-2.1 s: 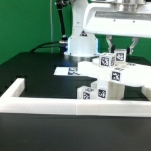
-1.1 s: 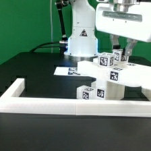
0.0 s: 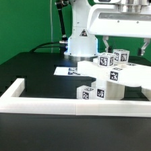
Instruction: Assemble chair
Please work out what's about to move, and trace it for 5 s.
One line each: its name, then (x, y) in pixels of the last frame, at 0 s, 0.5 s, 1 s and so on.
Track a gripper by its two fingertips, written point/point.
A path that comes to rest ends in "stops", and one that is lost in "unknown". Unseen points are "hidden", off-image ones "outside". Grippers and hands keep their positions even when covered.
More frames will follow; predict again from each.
gripper: (112, 53)/(137, 55) (111, 54)/(135, 54) (111, 54)/(132, 54) (116, 54)/(127, 54) (115, 54)/(126, 55) (116, 53)/(126, 55) (112, 53)/(134, 56) (111, 54)/(136, 56) (111, 55)/(134, 55) (111, 56)/(129, 54) (115, 56)/(124, 55)

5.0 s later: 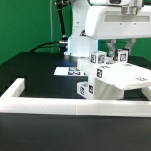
gripper: (115, 56)/(124, 55) (115, 55)/(125, 56) (116, 55)/(127, 56) (116, 55)/(127, 57) (110, 54)/(135, 56) (113, 56)/(136, 56) (113, 57)/(131, 56) (116, 57)/(126, 56) (117, 57)/(125, 56) (116, 56)/(126, 57) (116, 56)/(127, 57)

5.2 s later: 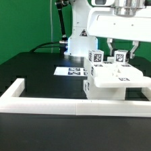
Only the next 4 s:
partly assembled white chair: (111, 76) (111, 76) (111, 76) (111, 76) (111, 76) (111, 76) (108, 75) (105, 74) (105, 74)
gripper: (117, 56)/(128, 57) (113, 55)/(138, 58) (113, 56)/(137, 56) (113, 57)/(132, 56) (115, 57)/(128, 56) (117, 56)/(126, 56) (117, 56)/(128, 57) (117, 56)/(128, 57) (114, 53)/(137, 55)

